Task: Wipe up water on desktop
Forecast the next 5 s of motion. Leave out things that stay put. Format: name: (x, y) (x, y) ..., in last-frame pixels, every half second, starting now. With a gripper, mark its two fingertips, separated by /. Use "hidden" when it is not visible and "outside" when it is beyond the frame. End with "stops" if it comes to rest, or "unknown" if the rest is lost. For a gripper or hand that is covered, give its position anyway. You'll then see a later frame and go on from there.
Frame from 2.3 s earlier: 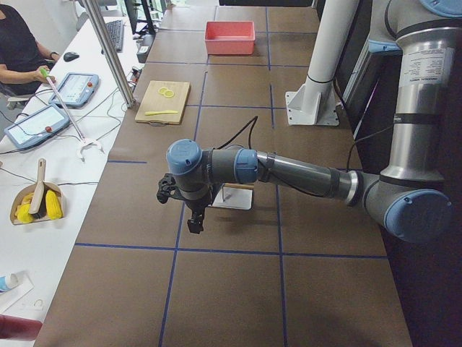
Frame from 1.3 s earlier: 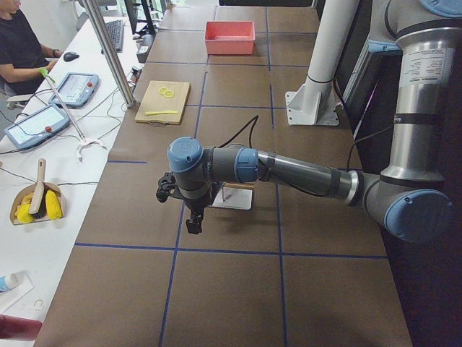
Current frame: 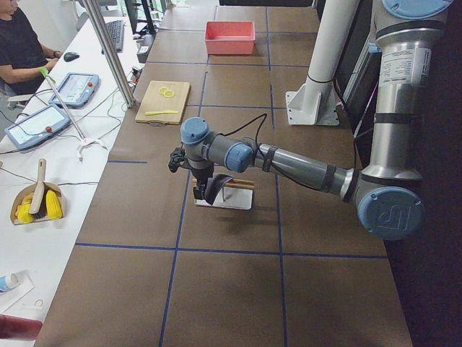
red and grey cloth: (216, 188) (216, 188) (216, 188) (216, 188) (217, 185) (217, 182) (218, 170) (218, 155) (220, 131) (222, 107) (224, 84)
robot's left gripper: (203, 200)/(210, 180) (206, 189)/(210, 170) (204, 186)/(210, 167) (206, 189)/(211, 173) (209, 187)/(212, 178) (211, 181)/(212, 177) (212, 175)/(213, 173) (211, 138)/(211, 137) (220, 95)/(220, 94) (221, 83)/(221, 82) (220, 75)/(219, 74)
robot's right gripper: outside outside outside outside outside (236, 0)/outside (236, 0)/outside (237, 5)/(233, 3) (234, 15)/(229, 13) (230, 30)/(226, 29) (237, 48)/(232, 46)

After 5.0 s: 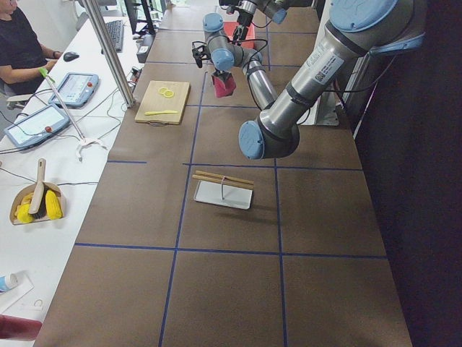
red and grey cloth: (224, 85) (228, 80) (231, 75) (237, 73) (242, 72) (244, 72) (243, 72) hidden hidden hidden (245, 82)
robot's left gripper: (219, 75)/(219, 75) (223, 67)/(223, 66) (226, 64)/(226, 63) (233, 64)/(232, 64) (238, 62)/(238, 61) (239, 62)/(238, 61) (238, 66)/(233, 57) (224, 77)/(218, 62) (214, 91)/(209, 76) (213, 103)/(209, 86) (200, 126)/(199, 108)
robot's right gripper: (236, 46)/(232, 45) (244, 62)/(239, 59) (246, 67)/(239, 62) (244, 69)/(238, 62) (244, 70)/(238, 64) (241, 69)/(239, 67) (240, 68)/(240, 68) (241, 71)/(241, 70) (236, 66)/(236, 65) (241, 61)/(241, 61) (245, 73)/(245, 72)

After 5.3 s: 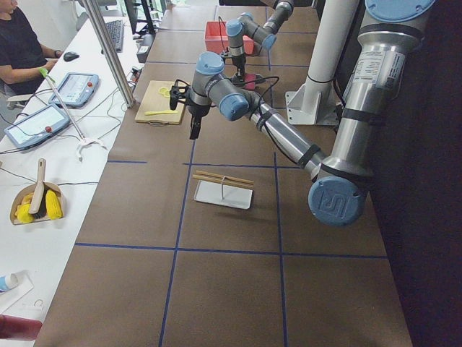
red and grey cloth: (245, 82) (245, 82) (245, 82) (246, 79) (246, 77) (242, 76) (238, 76) (238, 64) (238, 41) (236, 19) (237, 18)
robot's left gripper: (193, 138)/(194, 120) (189, 148)/(192, 130) (183, 160)/(190, 143) (178, 171)/(187, 154) (177, 173)/(187, 155) (178, 173)/(187, 156) (177, 173)/(186, 156) (177, 173)/(186, 155) (177, 174)/(186, 156) (178, 179)/(187, 161) (179, 178)/(188, 160)
robot's right gripper: (243, 82)/(243, 81) (242, 91)/(242, 90) (240, 74)/(241, 74) (241, 62)/(241, 61) (242, 78)/(242, 77) (237, 95)/(237, 94) (234, 81)/(234, 81) (235, 61)/(235, 60) (232, 39)/(232, 39) (231, 17)/(231, 17) (234, 16)/(234, 16)

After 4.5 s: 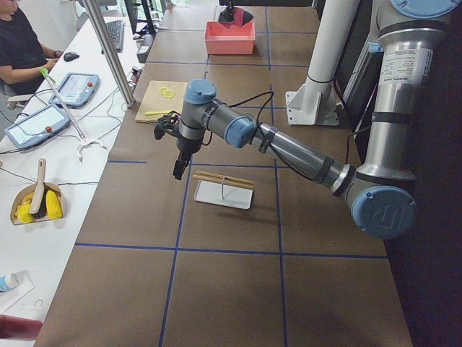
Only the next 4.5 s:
red and grey cloth: (235, 17) (237, 18) (237, 24) (236, 32) (235, 39) stops
robot's left gripper: (178, 179)/(187, 161) (179, 178)/(188, 160) (181, 177)/(190, 159) (182, 177)/(191, 159) (190, 186)/(199, 166) (205, 201)/(213, 179) (216, 207)/(223, 184) (225, 221)/(231, 197) (226, 234)/(231, 209) (229, 237)/(234, 212)
robot's right gripper: (231, 16)/(231, 16) (234, 16)/(234, 16) (234, 25)/(233, 23) (231, 21)/(229, 14) (228, 0)/outside outside outside outside outside outside

